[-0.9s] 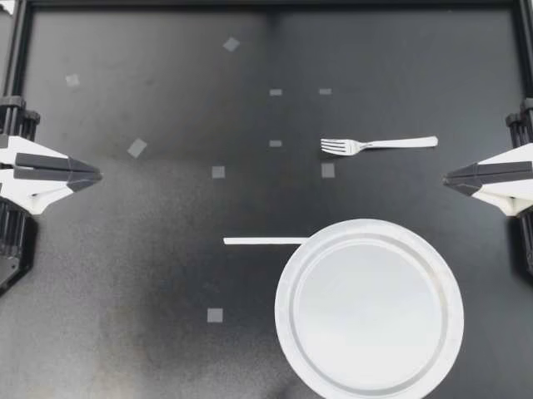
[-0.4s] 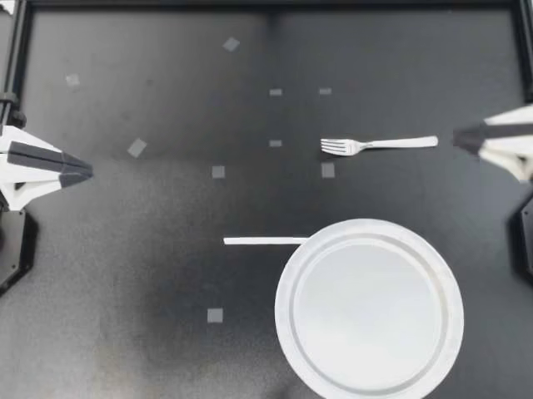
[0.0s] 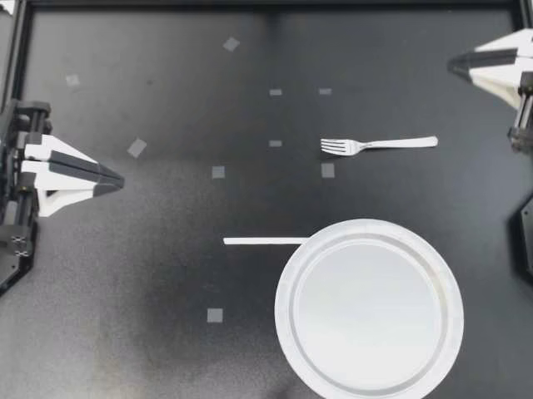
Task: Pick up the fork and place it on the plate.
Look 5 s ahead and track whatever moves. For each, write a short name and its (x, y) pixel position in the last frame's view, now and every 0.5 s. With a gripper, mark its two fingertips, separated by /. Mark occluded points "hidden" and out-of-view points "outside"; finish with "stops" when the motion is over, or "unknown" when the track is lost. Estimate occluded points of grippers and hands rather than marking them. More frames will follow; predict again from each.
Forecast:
silver fork: (379, 145) (379, 145) (379, 145) (379, 145) (379, 145) (379, 146) (361, 138) (266, 94) (198, 122) (172, 154) (164, 159)
robot's left gripper: (117, 181)/(117, 181) (121, 176)/(117, 206) (126, 176)/(121, 220) (123, 178)/(119, 222) (122, 188)/(115, 233) (121, 190)/(114, 235) (116, 192)/(109, 236) (119, 175)/(112, 219) (182, 139)/(186, 204) (189, 140)/(192, 207) (194, 142)/(196, 211)
robot's right gripper: (458, 66)/(460, 58) (397, 114)/(400, 72) (368, 148)/(371, 114) (372, 162)/(375, 130) (371, 159)/(375, 130) (374, 159)/(378, 132) (373, 153)/(375, 139) (319, 75)/(321, 69) (180, 160)/(179, 151) (176, 145)/(176, 136) (164, 162)/(164, 153)

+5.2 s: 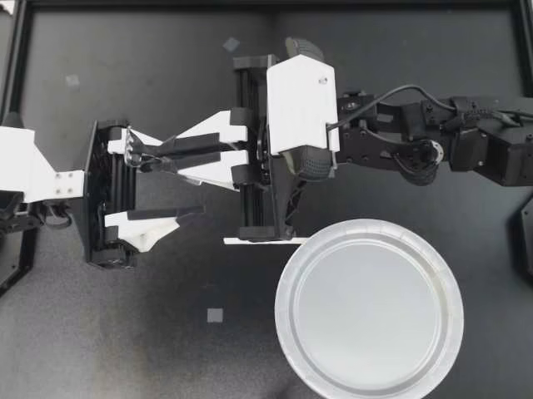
silver fork: (161, 162) (161, 163) (164, 167) (179, 190) (204, 240) (239, 288) (238, 296) (241, 297) (242, 298) (247, 302) (247, 302)
robot's left gripper: (197, 150)/(198, 218) (196, 175)/(196, 191) (190, 182)/(190, 193) (149, 221)/(147, 230) (151, 258)/(151, 266) (184, 287)/(183, 295) (183, 295)/(182, 302) (190, 296)/(189, 304) (188, 292)/(187, 311) (192, 278)/(186, 322) (254, 243)/(245, 300)
robot's right gripper: (161, 159)/(161, 150) (161, 162)/(161, 153) (158, 200)/(161, 116) (250, 189)/(256, 117) (289, 148)/(305, 87) (286, 155)/(302, 97) (290, 160)/(306, 103) (293, 163)/(309, 107) (293, 164)/(309, 107) (294, 164)/(310, 107) (311, 173)/(320, 102)

